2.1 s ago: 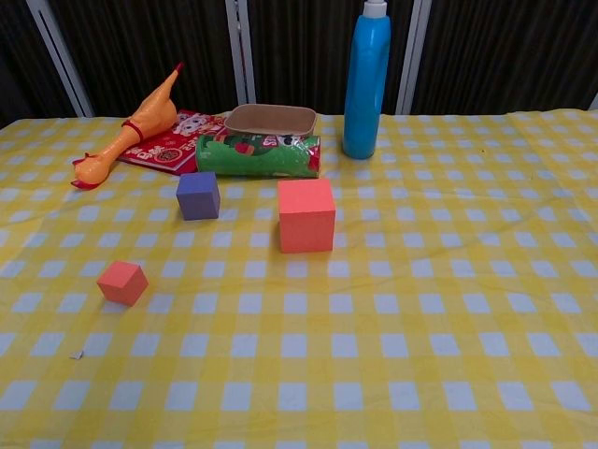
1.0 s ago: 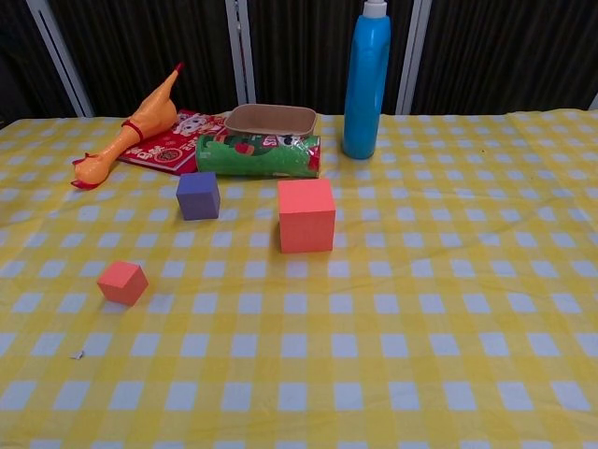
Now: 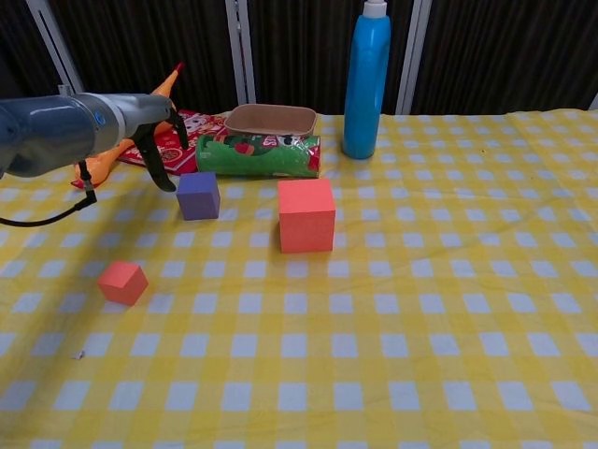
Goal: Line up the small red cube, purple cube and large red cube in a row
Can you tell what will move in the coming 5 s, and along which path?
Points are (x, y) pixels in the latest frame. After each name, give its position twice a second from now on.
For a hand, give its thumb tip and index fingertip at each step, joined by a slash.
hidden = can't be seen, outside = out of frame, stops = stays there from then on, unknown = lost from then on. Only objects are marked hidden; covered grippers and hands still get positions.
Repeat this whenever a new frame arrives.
purple cube: (198, 195) (198, 195) (198, 196) (219, 182) (250, 207) (262, 220) (263, 225) stops
robot hand: (173, 189)/(185, 147) (185, 200)/(199, 164) (192, 199)/(201, 174) (210, 184)/(220, 158) (243, 209)/(253, 181) (256, 222)/(265, 194) (257, 227)/(266, 195) (252, 227)/(264, 188) (196, 229)/(218, 186) (141, 256)/(174, 214) (118, 282)/(154, 241)

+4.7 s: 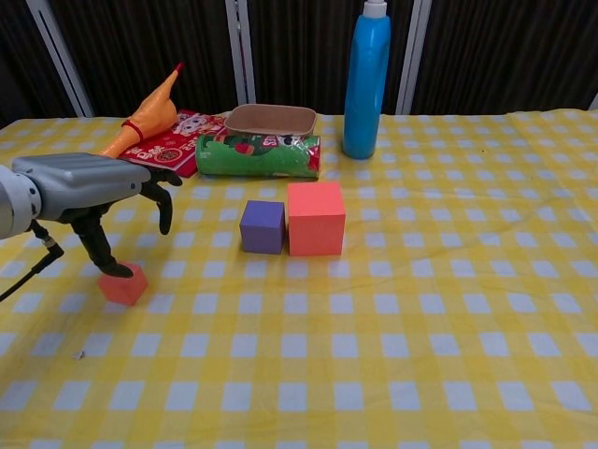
small red cube: (122, 283) (123, 283) (123, 278) (135, 251) (183, 216) (205, 216) (217, 220) (225, 226) stops
robot hand: (129, 274)/(164, 232) (111, 287)/(147, 247) (105, 289)/(134, 254) (124, 260)/(141, 232) (177, 224)/(185, 197) (201, 223)/(208, 198) (213, 227)/(219, 201) (221, 230)/(228, 205) (219, 228)/(232, 199) (161, 215)/(182, 199) (164, 231)/(186, 219)

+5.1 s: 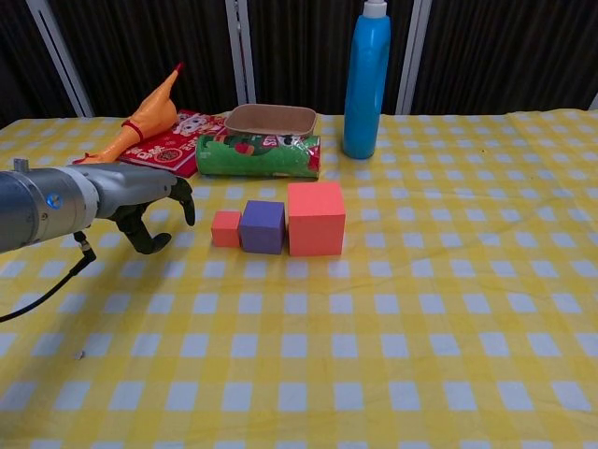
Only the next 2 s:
small red cube: (227, 228) (227, 228) (236, 230) stops
robot hand: (168, 236)/(191, 224) (189, 245)/(208, 232) (198, 250)/(220, 237) (198, 248)/(220, 232) (188, 242)/(211, 214)

